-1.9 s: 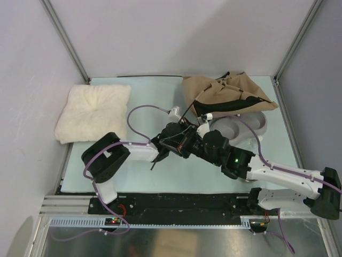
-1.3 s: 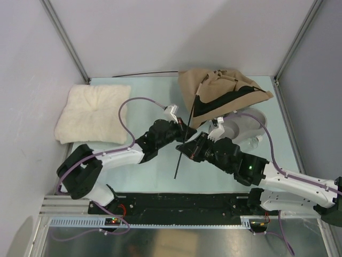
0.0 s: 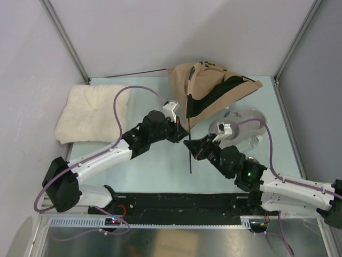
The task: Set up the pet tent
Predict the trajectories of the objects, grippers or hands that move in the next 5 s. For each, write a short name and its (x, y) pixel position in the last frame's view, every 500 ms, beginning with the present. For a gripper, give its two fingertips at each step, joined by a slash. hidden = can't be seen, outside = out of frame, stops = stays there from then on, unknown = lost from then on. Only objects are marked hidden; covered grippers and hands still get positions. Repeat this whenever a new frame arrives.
robot's left gripper: (189, 134)/(189, 134) (188, 137)/(188, 137) (187, 140)/(187, 140) (186, 141)/(186, 141) (182, 141)/(182, 141) (183, 140)/(183, 140) (182, 143)/(182, 143) (180, 144)/(180, 144) (177, 146)/(177, 146) (176, 149)/(176, 149) (176, 151)/(176, 151)
robot's right gripper: (186, 140)/(186, 140) (184, 135)/(184, 135) (182, 132)/(182, 132) (179, 126)/(179, 126) (176, 120)/(177, 120) (169, 110)/(169, 110) (167, 107)/(167, 107) (164, 110)/(164, 110) (166, 116)/(168, 115) (163, 132)/(171, 129) (165, 139)/(169, 137)

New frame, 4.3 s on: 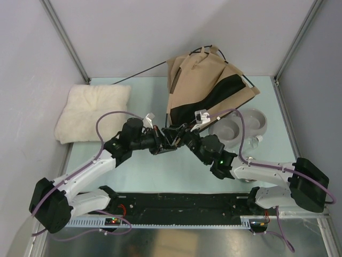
tan pet tent with black poles: (206, 90) (205, 91) (205, 92) (204, 92) (203, 90) (202, 88) (199, 86) (198, 85) (196, 85) (198, 84) (199, 84)
robot's left gripper: (176, 148)/(176, 148) (176, 151)/(176, 151) (175, 151)/(175, 151) (175, 151)/(175, 151) (171, 146)/(171, 146) (170, 144)/(170, 144) (166, 142)/(166, 142) (164, 139)/(164, 139) stops
robot's right gripper: (163, 128)/(170, 125) (165, 137)/(170, 135) (162, 140)/(164, 139) (166, 141)/(166, 141) (169, 136)/(169, 136) (169, 131)/(169, 131) (164, 127)/(164, 127) (159, 124)/(159, 124) (155, 122)/(155, 122) (156, 120)/(156, 120) (160, 120)/(160, 120)

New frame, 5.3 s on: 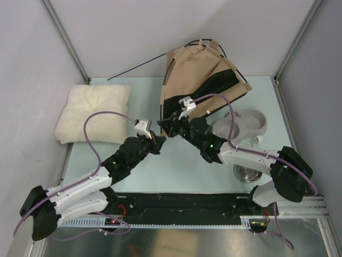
tan pet tent with black poles: (199, 84) (199, 84) (199, 84) (199, 84) (199, 84) (200, 86) (201, 87) (202, 88) (206, 90) (213, 100) (217, 108)
robot's left gripper: (165, 139)/(165, 139) (166, 140)/(166, 140) (165, 140)/(165, 140) (164, 139)/(164, 139) (164, 139)/(164, 139) (166, 141)/(166, 141) (166, 142)/(166, 142) (165, 145)/(165, 145) (159, 143)/(163, 145) (145, 123)/(157, 126) (148, 113)/(163, 115)
robot's right gripper: (160, 120)/(160, 120) (159, 121)/(159, 121) (159, 121)/(159, 121) (159, 120)/(159, 120) (160, 121)/(160, 121) (161, 125)/(161, 125) (163, 126)/(163, 126) (162, 129)/(162, 129) (167, 133)/(167, 133) (181, 147)/(181, 147) (189, 153)/(201, 147)

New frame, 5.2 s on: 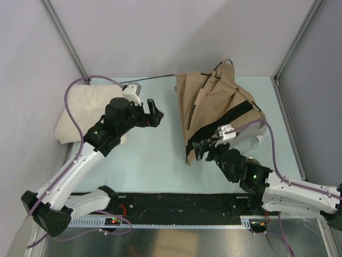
tan pet tent with black poles: (216, 108) (216, 108) (216, 108) (214, 104) (218, 90) (227, 80) (232, 77) (234, 77) (232, 78) (228, 79) (225, 74)
robot's left gripper: (144, 112)/(162, 113) (132, 110)/(150, 112) (133, 121)/(150, 122) (133, 121)/(150, 122) (124, 116)/(143, 119) (106, 106)/(126, 111) (105, 108)/(125, 113) (106, 108)/(126, 112) (106, 108)/(127, 112) (115, 106)/(135, 110) (132, 87)/(152, 93)
robot's right gripper: (194, 143)/(210, 138) (194, 104)/(208, 104) (193, 98)/(206, 99) (198, 95)/(198, 95) (200, 87)/(200, 87) (216, 78)/(216, 78) (225, 77)/(225, 77) (232, 72)/(232, 72) (229, 76)/(229, 76) (231, 77)/(231, 77) (238, 75)/(238, 75)

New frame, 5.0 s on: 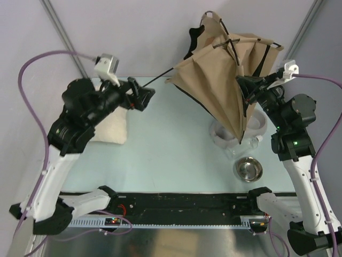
tan pet tent with black poles: (224, 73) (214, 81) (211, 97) (203, 103) (203, 104) (191, 78) (189, 59) (193, 37) (166, 35) (125, 62) (128, 83)
robot's left gripper: (134, 84)/(154, 90) (161, 66)/(179, 75) (172, 65)/(187, 74) (182, 80)/(186, 83) (185, 88)/(185, 88) (177, 64)/(177, 64) (171, 45)/(171, 45) (167, 27)/(167, 27) (147, 30)/(147, 30) (128, 53)/(128, 53) (130, 72)/(130, 72)
robot's right gripper: (239, 75)/(239, 75) (236, 81)/(236, 81) (222, 92)/(222, 92) (216, 94)/(216, 94) (215, 96)/(215, 96) (210, 96)/(228, 85) (211, 104)/(228, 91) (160, 130)/(172, 113) (150, 141)/(162, 124) (167, 146)/(180, 130) (172, 156)/(185, 142)

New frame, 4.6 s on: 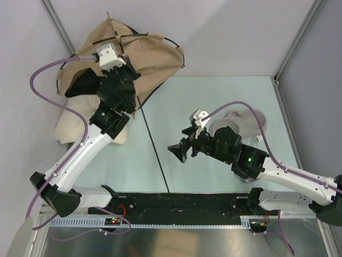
tan pet tent with black poles: (120, 65) (128, 85) (130, 89) (131, 91) (131, 93) (131, 92) (131, 90) (133, 87) (135, 85) (137, 83) (138, 82)
robot's left gripper: (127, 56)/(127, 56) (130, 73)/(130, 73) (136, 77)/(136, 77) (136, 79)/(137, 79) (136, 80)/(138, 79) (127, 83)/(143, 76) (129, 102)/(147, 99) (152, 120)/(166, 119) (165, 123)/(165, 123) (165, 118)/(165, 118) (165, 114)/(165, 114)
robot's right gripper: (168, 147)/(182, 132) (172, 157)/(185, 143) (172, 169)/(184, 157) (170, 180)/(181, 167) (164, 181)/(170, 173) (164, 176)/(164, 176) (166, 166)/(166, 166) (167, 158)/(167, 158) (167, 159)/(167, 158) (167, 174)/(173, 168) (173, 184)/(174, 183)

